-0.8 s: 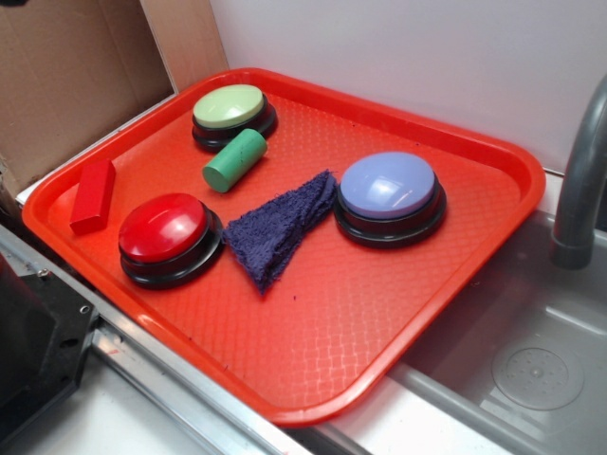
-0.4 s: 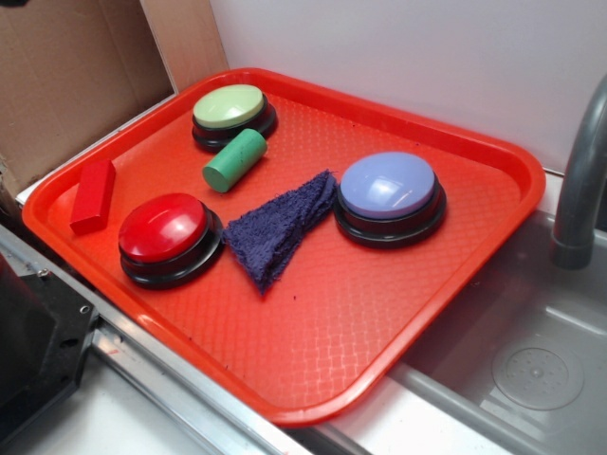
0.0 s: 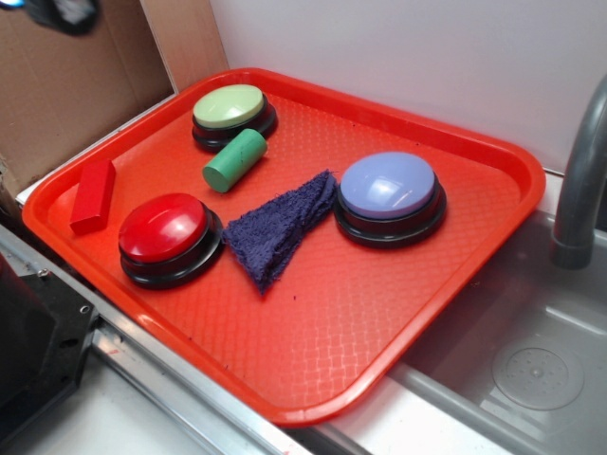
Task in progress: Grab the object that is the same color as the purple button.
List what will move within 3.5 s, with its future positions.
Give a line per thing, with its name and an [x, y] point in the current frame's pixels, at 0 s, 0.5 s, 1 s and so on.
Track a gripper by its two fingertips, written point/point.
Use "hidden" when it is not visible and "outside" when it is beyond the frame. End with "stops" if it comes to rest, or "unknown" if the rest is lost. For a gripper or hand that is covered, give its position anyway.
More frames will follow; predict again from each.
dark purple cloth: [278, 229] [278, 229] [278, 229] [278, 229] [280, 230] [285, 233] [272, 230] [232, 120]
robot's right gripper: [37, 9]/[91, 29] [168, 89]/[215, 114] [237, 150]/[288, 180] [262, 196]/[308, 234] [274, 216]/[319, 255] [286, 219]/[323, 249] [274, 219]/[299, 238] [237, 118]/[265, 130]

